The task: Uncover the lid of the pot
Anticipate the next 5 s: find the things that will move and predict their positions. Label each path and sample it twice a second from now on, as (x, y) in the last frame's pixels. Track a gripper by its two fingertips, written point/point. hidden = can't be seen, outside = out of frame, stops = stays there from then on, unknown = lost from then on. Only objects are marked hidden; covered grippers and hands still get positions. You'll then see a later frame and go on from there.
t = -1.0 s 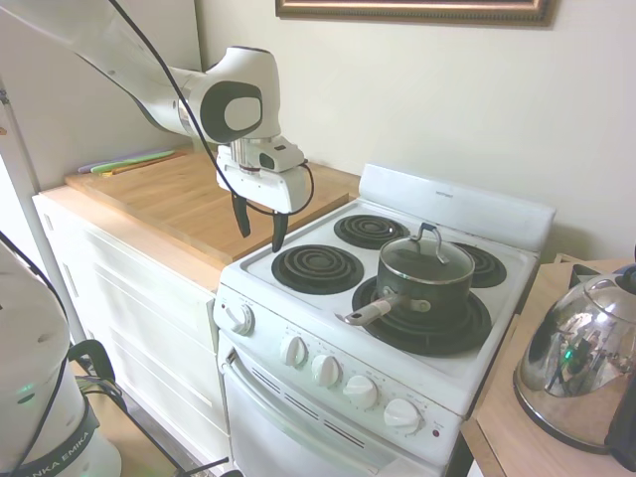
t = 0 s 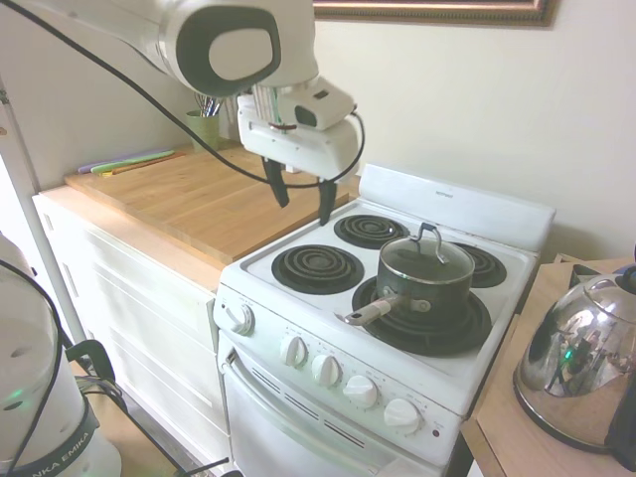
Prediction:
glass pot lid: (426, 256) (426, 256) (426, 256) (426, 256) (427, 255) (423, 248) (402, 220) (303, 173) (274, 177) (268, 188) (276, 205)
robot gripper: (283, 207)/(322, 225) (328, 218)/(367, 229) (372, 228)/(411, 233) (414, 239)/(453, 238) (424, 240)/(446, 240) (426, 235)/(435, 235) (401, 206)/(411, 205) (301, 162)/(310, 161) (271, 167)/(279, 167) (264, 179)/(271, 179) (272, 196)/(278, 197)

